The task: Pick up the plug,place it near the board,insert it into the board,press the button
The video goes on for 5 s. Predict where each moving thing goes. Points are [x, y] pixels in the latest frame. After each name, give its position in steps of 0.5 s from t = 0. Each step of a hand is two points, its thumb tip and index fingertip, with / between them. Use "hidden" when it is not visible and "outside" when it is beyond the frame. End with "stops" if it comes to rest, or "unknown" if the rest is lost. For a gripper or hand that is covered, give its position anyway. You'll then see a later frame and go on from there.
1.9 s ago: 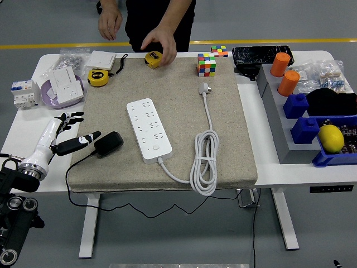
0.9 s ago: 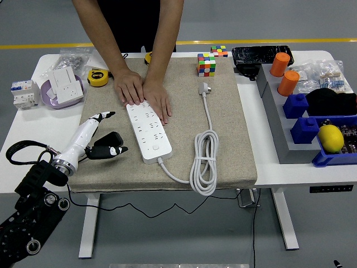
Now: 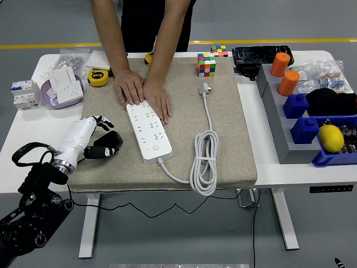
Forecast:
black power adapter plug: [108, 142] [108, 142] [108, 142] [113, 129] [126, 112] [133, 121] [129, 125] [130, 126] [131, 128] stops
left robot hand: [118, 150]/[114, 127] [115, 152]/[110, 131] [115, 153]/[108, 133] [121, 140]/[113, 120] [133, 124]/[126, 103] [139, 133]/[136, 111] [133, 136]/[132, 116] [134, 137]/[133, 117] [135, 139]/[134, 118] [140, 139]/[140, 111] [146, 127]/[143, 95]

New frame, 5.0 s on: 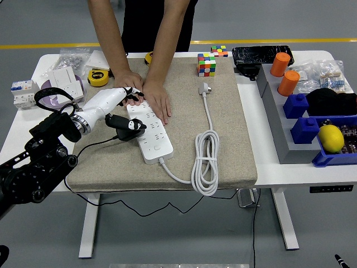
left robot hand: [146, 127]/[143, 95] [153, 116]/[142, 95] [148, 134]/[138, 115] [153, 144]/[142, 121] [152, 145]/[140, 122] [145, 146]/[129, 123] [142, 147]/[125, 123] [146, 147]/[129, 121] [149, 147]/[132, 120] [152, 147]/[136, 119] [155, 146]/[140, 117]

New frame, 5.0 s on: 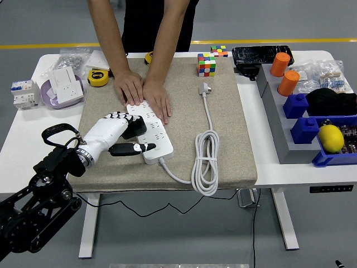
left robot hand: [155, 146]/[140, 117] [175, 129]/[162, 103] [152, 147]/[160, 133] [157, 160]/[165, 145] [153, 160]/[161, 143] [151, 161]/[158, 146] [149, 161]/[157, 147] [156, 147]/[165, 133] [162, 123]/[158, 96] [163, 125]/[152, 89] [156, 152]/[161, 135]

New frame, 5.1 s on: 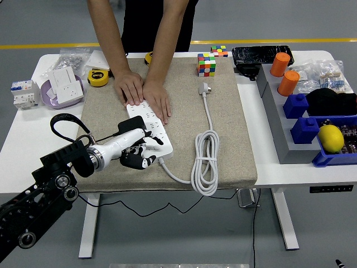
left robot hand: [155, 157]/[162, 144] [154, 163]/[161, 141] [151, 166]/[158, 145] [149, 168]/[157, 147] [146, 166]/[154, 146] [148, 146]/[155, 129] [147, 105]/[148, 91] [137, 98]/[130, 77] [140, 127]/[134, 100] [139, 134]/[137, 108] [136, 134]/[134, 115]

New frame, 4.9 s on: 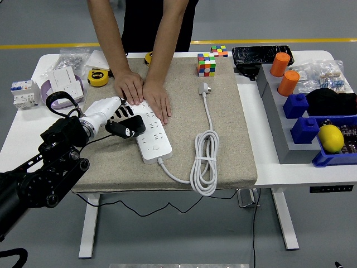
black power adapter plug: [132, 127] [132, 127] [132, 127] [132, 127] [132, 125] [129, 118] [116, 117] [116, 129] [113, 135] [110, 135] [109, 135]
left robot hand: [134, 134]/[133, 114] [143, 136]/[138, 116] [141, 134]/[135, 116] [141, 135]/[134, 117] [142, 133]/[135, 115] [140, 126]/[131, 108] [127, 126]/[117, 107] [127, 138]/[118, 119] [123, 142]/[117, 123] [116, 130]/[113, 110] [96, 81]/[90, 63]
human hand on the left: [142, 87]/[141, 101] [142, 87]/[141, 101] [142, 87]/[141, 101] [142, 87]/[141, 101] [142, 87]/[141, 101] [142, 87]/[141, 101] [142, 87]/[141, 101] [140, 74]/[139, 87] [130, 26]/[130, 31] outside outside
human hand on the right: [128, 103]/[163, 125] [128, 103]/[163, 125] [128, 103]/[163, 125] [128, 103]/[163, 125] [128, 103]/[163, 125] [128, 103]/[163, 125] [128, 103]/[163, 125] [127, 104]/[164, 125] [131, 87]/[163, 105] [155, 16]/[158, 28] outside

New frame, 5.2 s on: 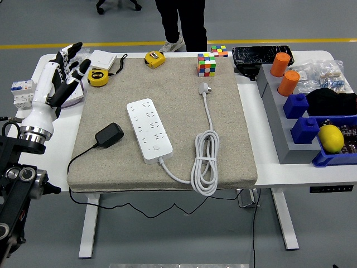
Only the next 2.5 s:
left robot hand: [89, 61]/[81, 44] [13, 71]/[29, 69] [29, 82]/[21, 73] [33, 84]/[32, 79] [25, 83]/[39, 83] [27, 78]/[32, 81]

